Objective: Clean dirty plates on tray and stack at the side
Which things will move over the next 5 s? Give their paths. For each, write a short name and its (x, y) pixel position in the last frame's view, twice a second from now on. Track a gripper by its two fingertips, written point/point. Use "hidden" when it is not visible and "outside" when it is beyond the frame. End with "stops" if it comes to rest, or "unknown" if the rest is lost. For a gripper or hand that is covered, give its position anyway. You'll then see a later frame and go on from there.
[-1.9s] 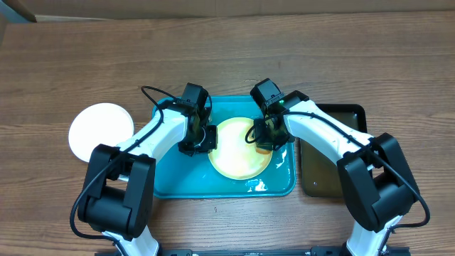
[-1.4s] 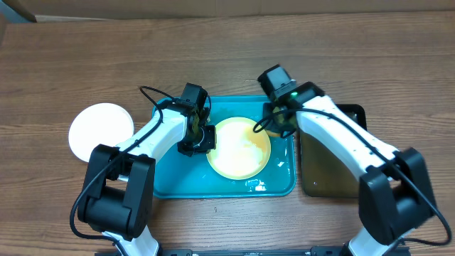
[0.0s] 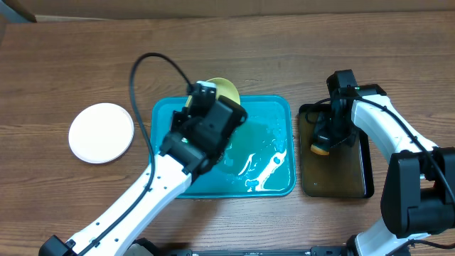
yellow plate: (213, 105) (208, 102) (207, 102) (207, 103) (206, 104) (199, 107) (183, 111) (155, 115) (96, 119) (89, 128) (95, 130)
green and yellow sponge: (322, 142) (321, 139) (316, 136) (318, 133) (320, 136) (318, 146) (322, 141) (324, 136) (324, 136) (324, 135) (323, 128)
robot's left gripper: (185, 110)/(185, 110) (183, 106)/(183, 106) (182, 106)/(182, 106) (182, 107)/(182, 107) (182, 108)/(182, 108) (183, 109)/(183, 109) (171, 109)/(171, 109) (118, 120)/(119, 120) (59, 142)/(60, 142) (64, 149)/(65, 147) (75, 145)/(88, 129)
robot's right gripper: (326, 143)/(326, 143) (325, 140)/(325, 140) (318, 137)/(318, 137) (320, 137)/(320, 137) (323, 144)/(323, 144) (319, 143)/(319, 143) (326, 135)/(326, 135) (328, 138)/(328, 138) (328, 139)/(328, 139) (328, 139)/(328, 139) (322, 137)/(323, 137)

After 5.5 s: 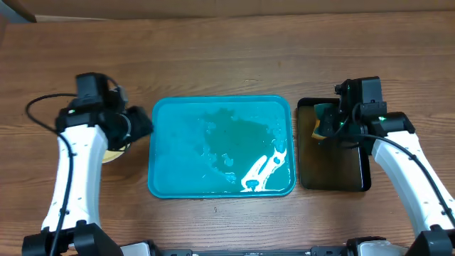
green and yellow sponge: (323, 122) (320, 131) (317, 141) stops
robot's left gripper: (134, 135)/(153, 126) (145, 148)/(166, 140) (150, 134)/(186, 134) (142, 155)/(179, 152) (128, 167)/(169, 169) (129, 171)/(170, 172) stops
robot's right gripper: (323, 126)/(328, 126) (320, 135)/(334, 137) (301, 122)/(333, 121) (314, 135)/(350, 135) (333, 151)/(374, 149) (334, 151)/(374, 149) (342, 150)/(385, 149) (345, 151)/(387, 147) (334, 141)/(374, 135) (325, 149)/(362, 142) (324, 149)/(362, 142)

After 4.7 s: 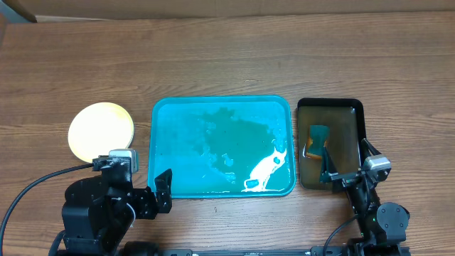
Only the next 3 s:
robot's left gripper: (129, 171)/(170, 172) (128, 171)/(170, 172) (130, 162)/(171, 166) (136, 147)/(175, 153) (141, 148)/(178, 154) stops

